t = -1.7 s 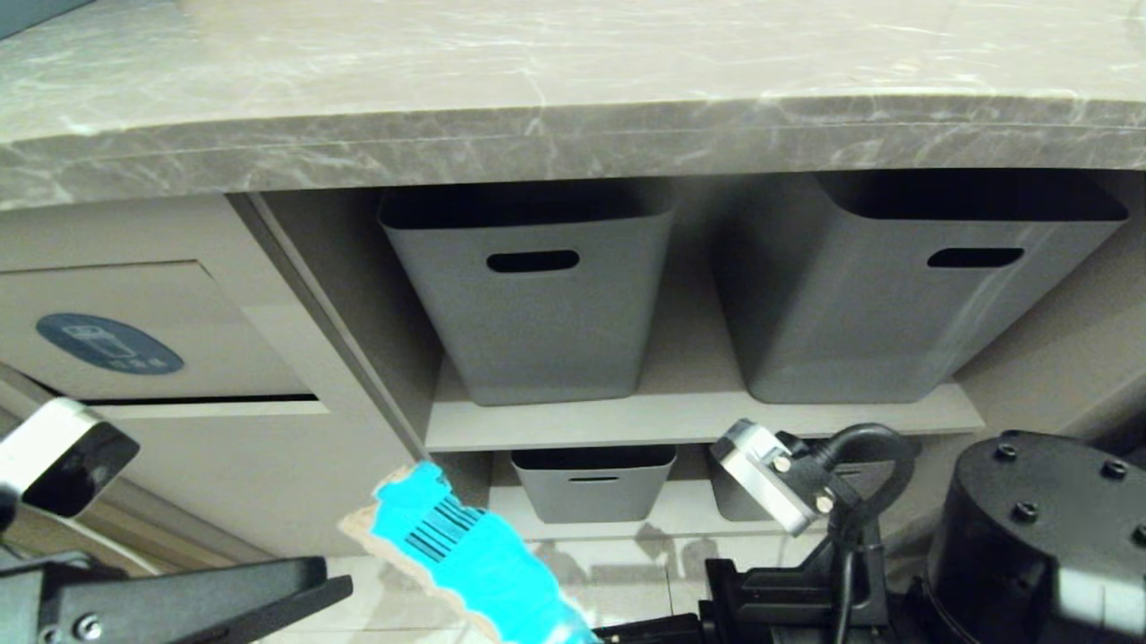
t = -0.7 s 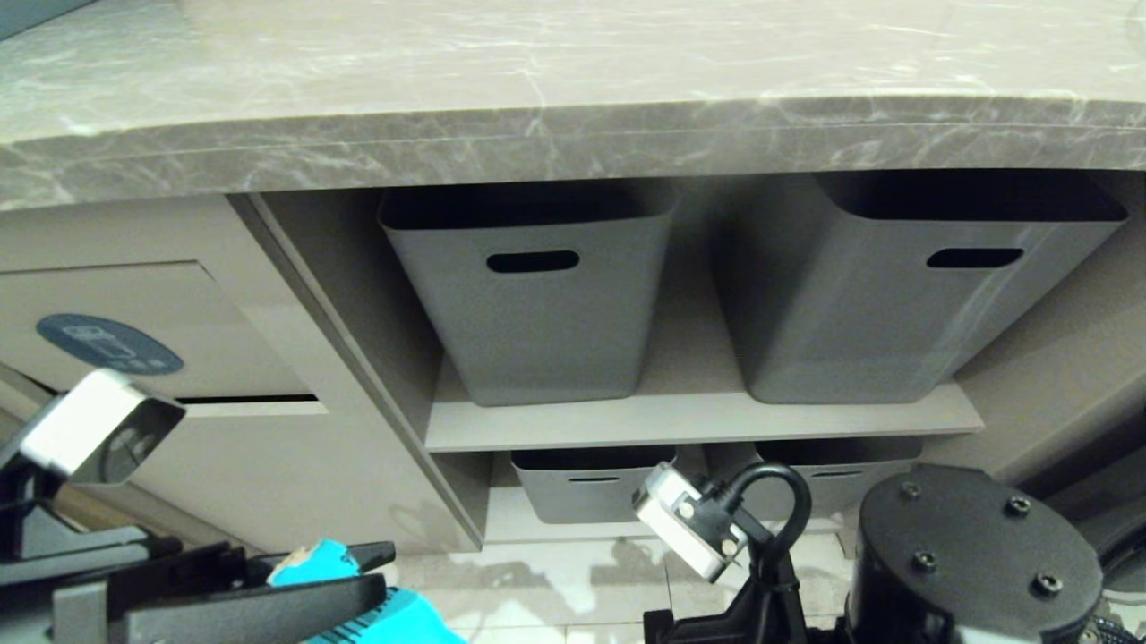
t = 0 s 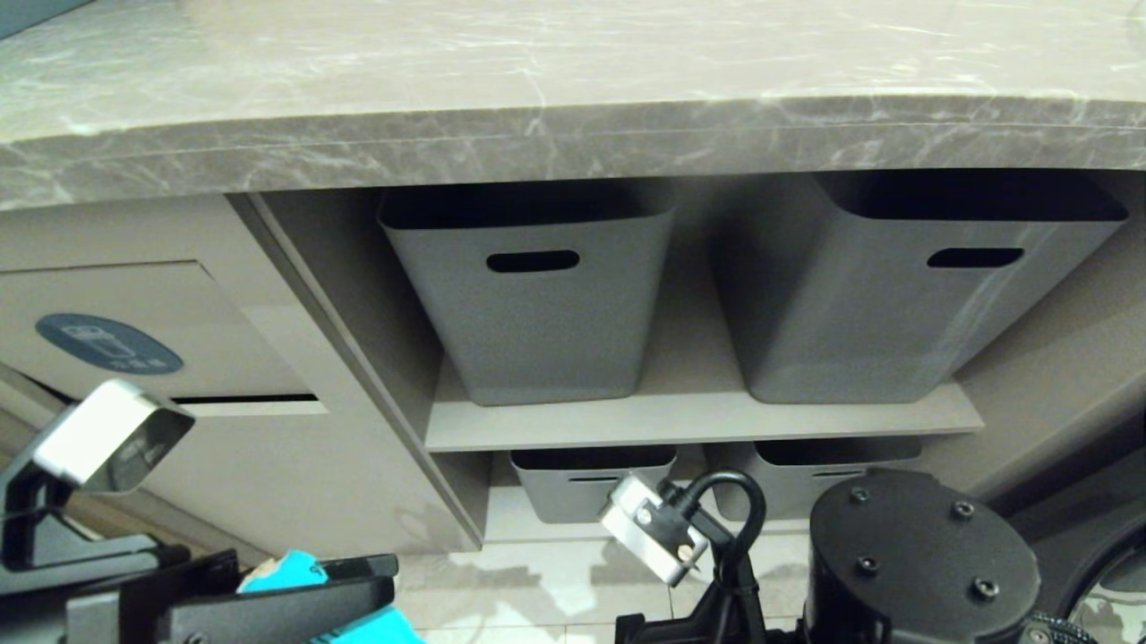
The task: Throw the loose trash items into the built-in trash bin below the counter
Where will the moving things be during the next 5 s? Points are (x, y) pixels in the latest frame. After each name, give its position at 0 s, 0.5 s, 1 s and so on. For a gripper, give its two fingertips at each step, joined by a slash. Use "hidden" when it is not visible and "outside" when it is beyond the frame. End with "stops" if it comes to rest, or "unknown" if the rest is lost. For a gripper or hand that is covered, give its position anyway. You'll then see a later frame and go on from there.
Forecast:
blue cardboard scrap: (340, 633) (333, 637) (330, 638) (349, 622) (350, 598) (341, 586) (320, 574) (299, 562) (238, 519) (174, 473) (122, 430)
robot's left gripper: (399, 547)/(401, 568) (382, 582)/(382, 584) (377, 593)/(377, 594) (362, 558)/(364, 559) (353, 544)/(355, 545) (340, 530)/(342, 530) (334, 522)/(337, 522) (294, 517)/(296, 517) (192, 475)/(195, 474) (54, 452)/(57, 449) (90, 409)/(93, 407)
robot's right gripper: outside outside outside (703, 559)/(716, 548) (954, 541)/(956, 541) outside outside outside stops

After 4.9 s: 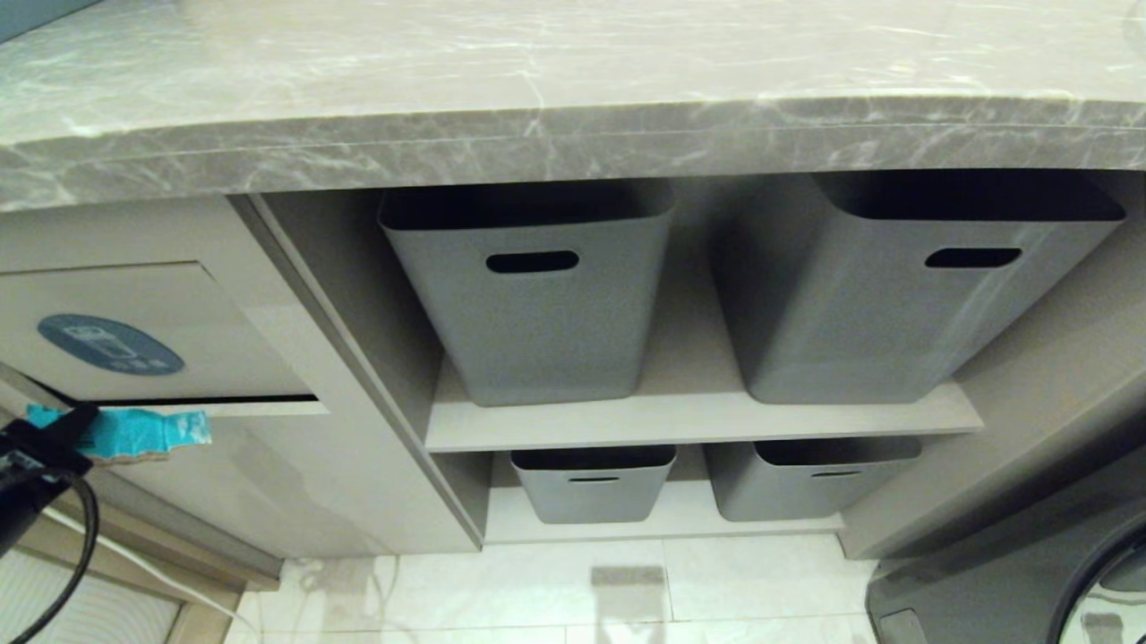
blue cardboard scrap: (118, 433) (145, 410) (172, 386) (187, 366) (192, 349) hidden hidden hidden hidden hidden hidden
trash bin flap with blue sticker: (129, 334) (132, 329) (134, 324) (138, 314) (141, 306) (140, 309) (134, 323) (127, 338) stops
robot's left gripper: (83, 411)/(86, 409) (125, 388)/(128, 386) (148, 371)/(151, 369) (162, 345)/(164, 343) (159, 332)/(164, 328) (144, 345)/(180, 315) (76, 380)/(127, 336) outside outside outside outside

